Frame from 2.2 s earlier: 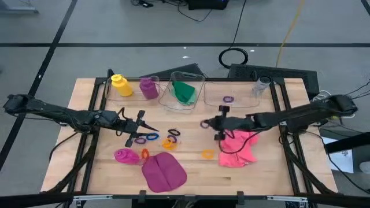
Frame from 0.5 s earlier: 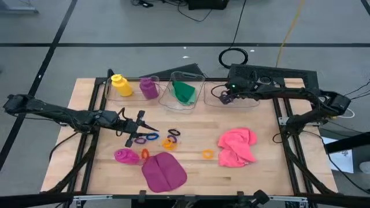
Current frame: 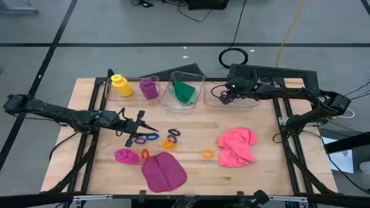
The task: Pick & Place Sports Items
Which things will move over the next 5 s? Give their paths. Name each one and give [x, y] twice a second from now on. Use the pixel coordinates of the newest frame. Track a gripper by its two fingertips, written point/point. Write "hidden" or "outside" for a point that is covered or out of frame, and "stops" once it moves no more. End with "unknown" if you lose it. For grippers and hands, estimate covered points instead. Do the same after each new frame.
right gripper: [225, 94]/[224, 96] [227, 92]/[223, 97] [223, 88]/[217, 95] [216, 94]/[210, 101] [205, 106]/[203, 113] [194, 118]/[196, 125] [192, 120]/[195, 128] stops

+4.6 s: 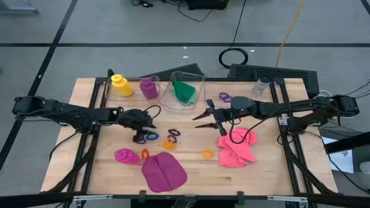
blue hair tie: [152, 136] [152, 136] [152, 136] [155, 135] [164, 127] [175, 115] [180, 111] [183, 108] [183, 106] [184, 105] [186, 106]
left gripper: [157, 128]/[154, 134] [156, 126]/[154, 135] [152, 129]/[151, 137] [154, 130]/[153, 135] [163, 124]/[162, 127] [176, 113]/[175, 116] [180, 109]/[179, 112] [183, 105]/[181, 108] [182, 104]/[181, 106] [180, 102]/[180, 107] [176, 98]/[178, 109]
right gripper: [192, 120]/[195, 128] [192, 120]/[195, 128] [192, 120]/[195, 128] [192, 120]/[195, 128] [191, 118]/[193, 126] [189, 114]/[191, 122] [187, 108]/[187, 115] [185, 102]/[184, 110] [185, 103]/[184, 107] [185, 103]/[185, 106] [187, 103]/[187, 106]

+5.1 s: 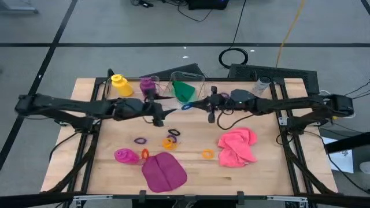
blue hair tie: [187, 106] [210, 92] [225, 91] [225, 98] [225, 98] [225, 95] hidden hidden hidden [226, 95] [226, 95]
left gripper: [175, 97]/[177, 109] [165, 104]/[168, 116] [169, 110]/[171, 121] [173, 110]/[174, 121] [173, 110]/[174, 121] [173, 110]/[174, 121] [167, 111]/[167, 122] [151, 119]/[152, 129] [147, 123]/[148, 133] [145, 126]/[145, 136] [144, 131]/[145, 139]
right gripper: [187, 103]/[187, 106] [211, 91]/[211, 93] [226, 89]/[225, 92] [226, 95]/[225, 97] [226, 96]/[225, 98] [227, 92]/[222, 97] [215, 87]/[209, 93] [201, 98]/[198, 105] stops

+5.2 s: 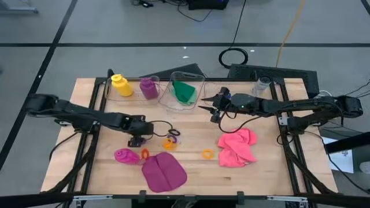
purple hair tie: [140, 140] [140, 140] hidden hidden hidden hidden hidden hidden hidden hidden [177, 100]
left gripper: [144, 132]/[145, 141] [143, 133]/[144, 142] [144, 134]/[144, 142] [144, 134]/[144, 142] [144, 136]/[144, 142] [143, 139]/[143, 142] [148, 133]/[148, 135] [157, 124]/[156, 126] [164, 112]/[164, 115] [171, 103]/[171, 106] [177, 98]/[176, 100]
right gripper: [201, 99]/[198, 106] [201, 99]/[198, 106] [201, 99]/[198, 106] [201, 99]/[198, 106] [201, 99]/[198, 106] [201, 99]/[198, 106] [200, 99]/[197, 106] [200, 99]/[197, 106] [196, 100]/[193, 107] [187, 101]/[184, 108] [182, 101]/[178, 108]

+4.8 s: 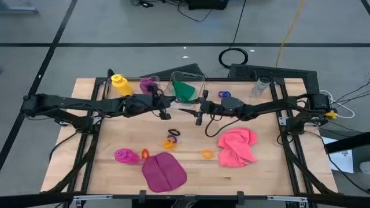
purple hair tie: [176, 100] [178, 100] [180, 101] [180, 101] [180, 101] [187, 99] [207, 92] [220, 92] [223, 93] stops
left gripper: [176, 98]/[176, 100] [178, 98]/[178, 101] [180, 99]/[179, 102] [179, 97]/[180, 103] [176, 96]/[178, 107] [170, 100]/[172, 112] [169, 102]/[171, 113] stops
right gripper: [182, 101]/[178, 109] [182, 101]/[179, 106] [181, 101]/[179, 104] [180, 101]/[179, 103] [180, 101]/[179, 102] [187, 98]/[187, 100] [208, 92]/[207, 94] [222, 91]/[220, 93] [224, 91]/[223, 94] stops

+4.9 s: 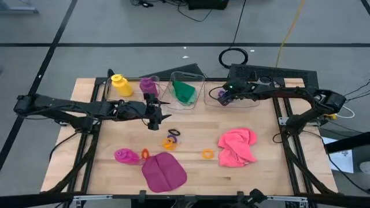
left gripper: [171, 103]/[172, 115] [171, 103]/[172, 115] [171, 103]/[172, 115] [171, 103]/[172, 115] [171, 103]/[172, 115] [171, 104]/[172, 116] [172, 106]/[172, 118] [173, 110]/[172, 122] [173, 122]/[168, 133] [176, 134]/[168, 143] [175, 134]/[167, 143]
right gripper: [224, 93]/[223, 95] [224, 93]/[223, 95] [224, 93]/[223, 95] [224, 93]/[222, 96] [225, 90]/[220, 96] [219, 86]/[213, 94] [205, 86]/[200, 93] [197, 95]/[194, 101] [194, 108]/[193, 112] [198, 119]/[198, 122] [198, 125]/[199, 128]

